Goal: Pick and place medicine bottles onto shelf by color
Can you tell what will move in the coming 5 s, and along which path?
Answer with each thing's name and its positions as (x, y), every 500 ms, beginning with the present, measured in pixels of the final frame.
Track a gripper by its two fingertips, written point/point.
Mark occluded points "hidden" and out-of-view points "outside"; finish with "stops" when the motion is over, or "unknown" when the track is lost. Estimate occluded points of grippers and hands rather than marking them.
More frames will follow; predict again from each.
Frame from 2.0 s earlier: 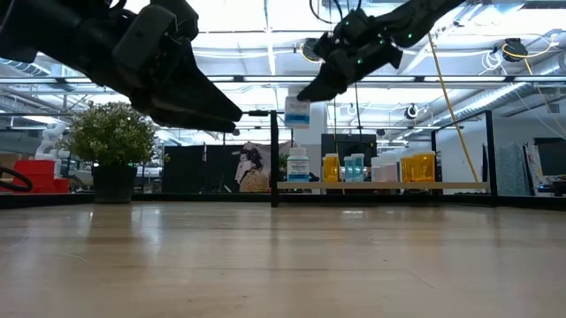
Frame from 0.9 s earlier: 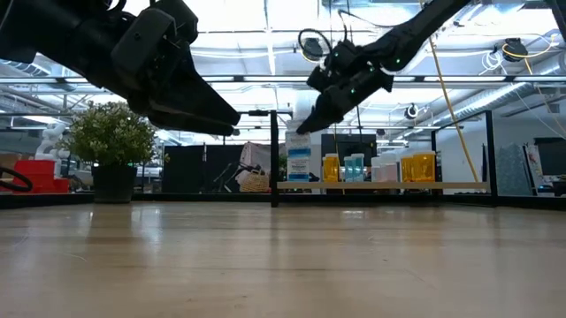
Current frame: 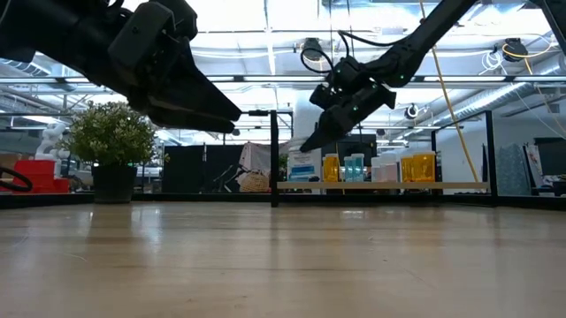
robot's left gripper: (234, 129)/(239, 118) (235, 127)/(241, 116) (235, 127)/(241, 116) (235, 127)/(241, 116) (235, 127)/(241, 116) (235, 127)/(241, 116) (237, 125)/(242, 113) (240, 118)/(244, 103) (240, 118)/(244, 103) (240, 115)/(244, 99) (239, 84)/(242, 64)
robot's right gripper: (302, 150)/(301, 151) (299, 155)/(299, 156) (300, 156)/(300, 156) (300, 156)/(300, 156) (300, 156)/(300, 156) (300, 156)/(300, 156) (305, 150)/(304, 151) (304, 150)/(303, 151) (305, 143)/(305, 145) (316, 101)/(316, 108) (363, 67)/(357, 75)

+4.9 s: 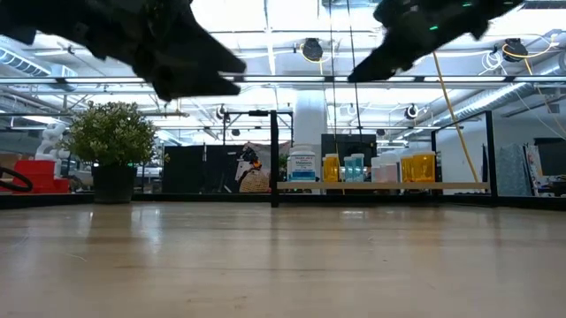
robot's left gripper: (241, 97)/(246, 78) (234, 54)/(236, 51) (205, 97)/(205, 97) (171, 100)/(171, 100) (157, 114)/(157, 114) (151, 83)/(151, 83) (141, 88)/(140, 88) (137, 87)/(137, 87) stops
robot's right gripper: (350, 75)/(346, 82) (404, 87)/(399, 89) (427, 116)/(427, 117) (431, 122)/(431, 122) (432, 121)/(432, 121) (440, 111)/(440, 111) (435, 106)/(435, 106) (435, 107)/(435, 107) (440, 98)/(440, 98) (441, 94)/(441, 94) (445, 91)/(445, 91)

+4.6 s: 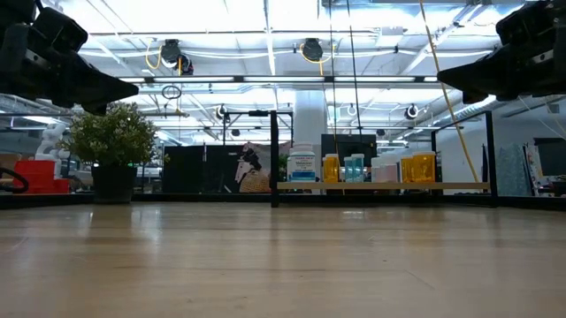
robot's left gripper: (137, 91)/(137, 91) (136, 89)/(136, 89) (137, 91)/(136, 90) (130, 78)/(130, 78) (135, 76)/(134, 75) stops

